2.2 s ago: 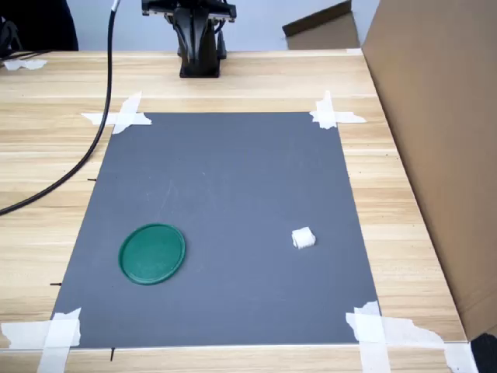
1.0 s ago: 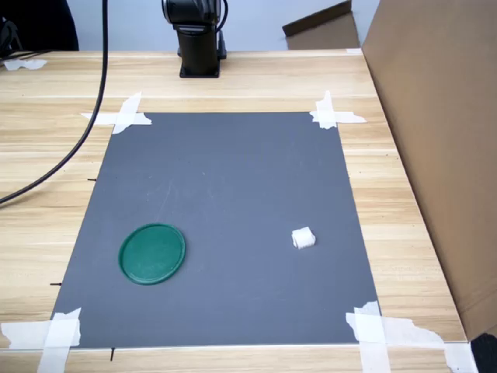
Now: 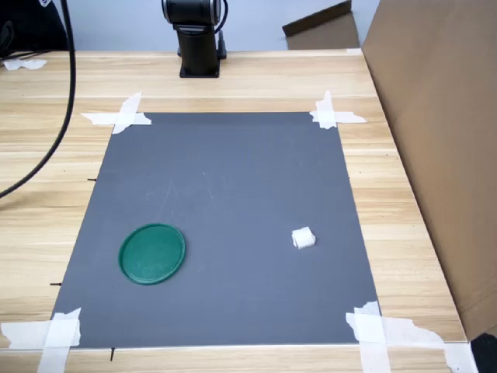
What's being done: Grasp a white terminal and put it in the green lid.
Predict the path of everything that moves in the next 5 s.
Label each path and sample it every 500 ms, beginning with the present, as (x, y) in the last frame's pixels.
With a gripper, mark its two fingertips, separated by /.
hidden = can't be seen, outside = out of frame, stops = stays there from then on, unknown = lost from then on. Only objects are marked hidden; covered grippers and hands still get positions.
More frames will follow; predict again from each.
gripper: outside outside (201, 30)/(201, 30) (255, 57)/(249, 59) (301, 109)/(272, 135) (318, 147)/(296, 177) (319, 171)/(299, 204) (315, 198)/(298, 232) (305, 206)/(303, 241) (301, 216)/(298, 249) (303, 221)/(306, 256)

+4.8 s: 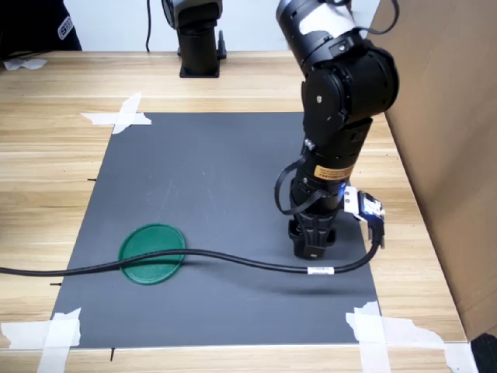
white terminal block: hidden (304, 238) (304, 238) hidden hidden (247, 215) (183, 204) (132, 204) hidden hidden hidden
gripper: (305, 222)/(305, 256) (303, 221)/(310, 255) (301, 223)/(306, 251) (303, 226)/(304, 244) (303, 215)/(297, 233) (252, 200)/(237, 217) (188, 189)/(166, 203) (135, 190)/(110, 202) (131, 210)/(106, 223) (150, 225)/(130, 240) (161, 223)/(127, 247)

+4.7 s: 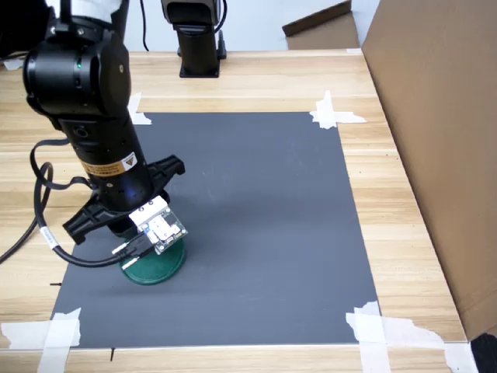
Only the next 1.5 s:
gripper: (154, 227)/(135, 241) (166, 220)/(130, 243) (93, 163)/(93, 163) (129, 60)/(128, 60)

